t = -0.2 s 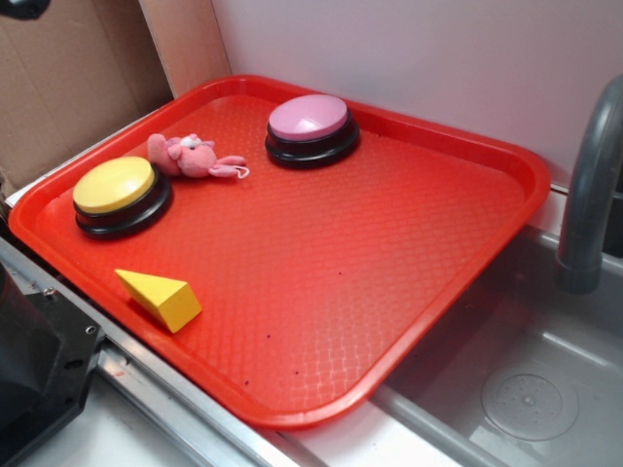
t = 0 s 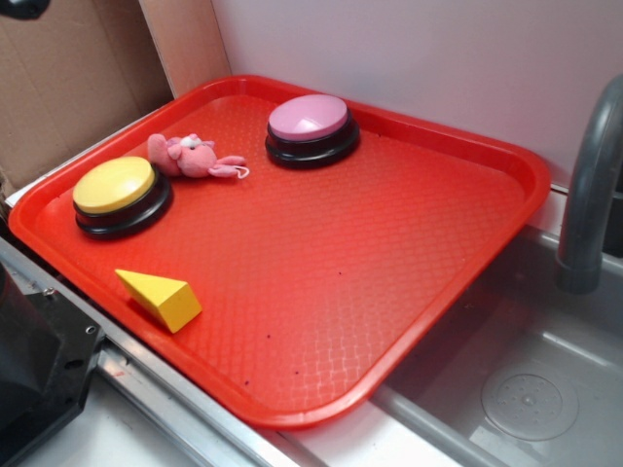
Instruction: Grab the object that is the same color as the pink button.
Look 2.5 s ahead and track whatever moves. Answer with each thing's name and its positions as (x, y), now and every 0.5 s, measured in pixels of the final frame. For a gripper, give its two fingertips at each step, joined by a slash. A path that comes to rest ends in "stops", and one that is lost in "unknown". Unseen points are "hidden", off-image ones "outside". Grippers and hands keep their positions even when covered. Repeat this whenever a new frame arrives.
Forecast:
pink plush bunny: (190, 158) (190, 158) (190, 158) (190, 158) (194, 150) (188, 140)
robot's right gripper: outside/(30, 16) (23, 33)/(66, 53) (132, 78)/(152, 119) (178, 119)/(189, 165) (182, 144)/(193, 182) (176, 156)/(186, 177)

